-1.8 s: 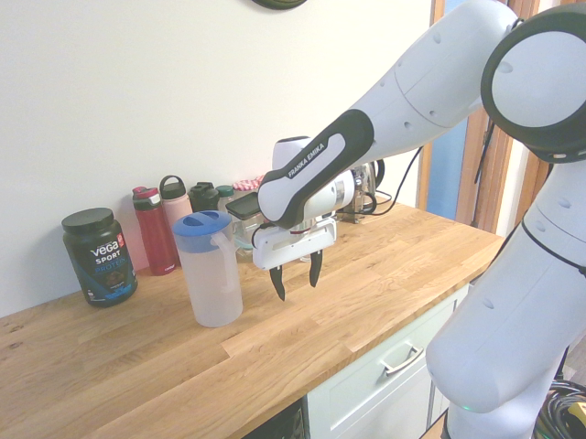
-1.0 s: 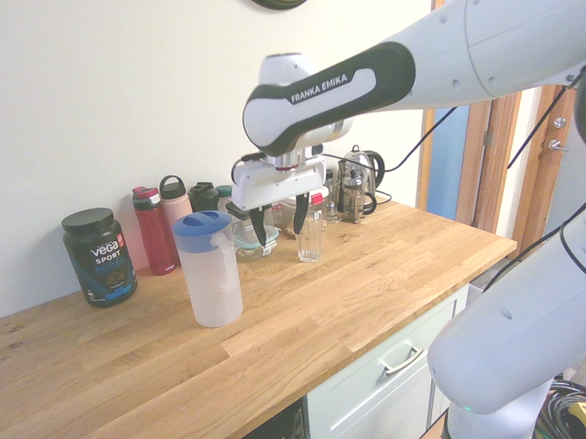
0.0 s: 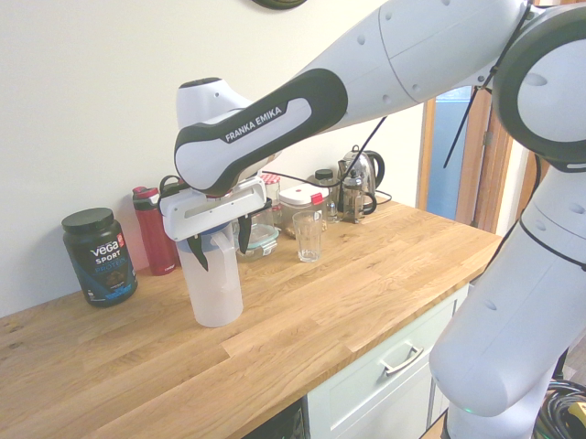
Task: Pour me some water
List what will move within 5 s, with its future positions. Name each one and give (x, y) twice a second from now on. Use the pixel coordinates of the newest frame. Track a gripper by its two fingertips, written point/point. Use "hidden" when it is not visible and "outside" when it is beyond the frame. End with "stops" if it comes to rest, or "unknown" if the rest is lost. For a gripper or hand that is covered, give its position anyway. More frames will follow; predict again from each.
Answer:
translucent pitcher with blue lid: (210, 269) (210, 269) (211, 268) (213, 260) (215, 248) (252, 218) (311, 177) (344, 168) (348, 178) (352, 188) (356, 198)
white gripper with black fingers: (207, 271)/(244, 254) (212, 275)/(242, 262) (219, 272)/(239, 260) (225, 263)/(239, 251) (230, 249)/(243, 237) (272, 214)/(282, 205) (340, 166)/(344, 161) (369, 154)/(372, 151) (368, 164)/(372, 160) (366, 170)/(369, 167) (363, 177)/(367, 173)

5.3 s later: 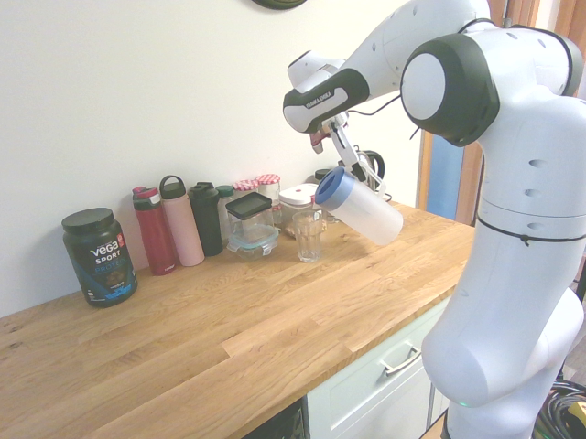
translucent pitcher with blue lid: (359, 205) (354, 201) (355, 206) (359, 204) (355, 202) (296, 176) (217, 150) (152, 173) (184, 202) (219, 226) (217, 242)
white gripper with black fingers: (362, 181)/(365, 177) (358, 175)/(363, 172) (360, 179)/(364, 175) (364, 177)/(367, 173) (359, 176)/(364, 173) (308, 149)/(314, 144) (239, 119)/(247, 113) (168, 152)/(182, 140) (195, 196)/(207, 187) (227, 224)/(239, 215) (223, 237)/(236, 228)

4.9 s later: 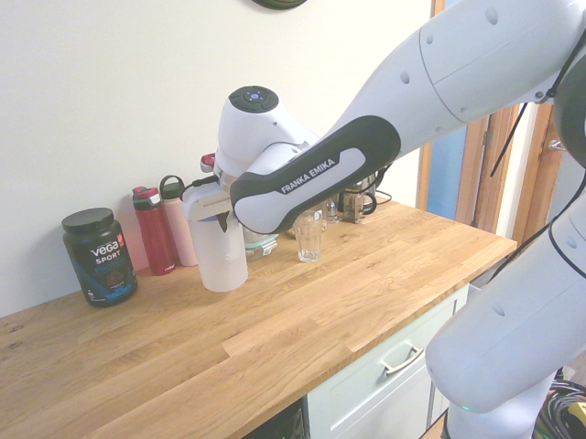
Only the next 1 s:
translucent pitcher with blue lid: (218, 238) (214, 255) (212, 258)
white gripper with black fingers: (224, 233)/(237, 224) (220, 249)/(233, 240) (214, 251)/(229, 243)

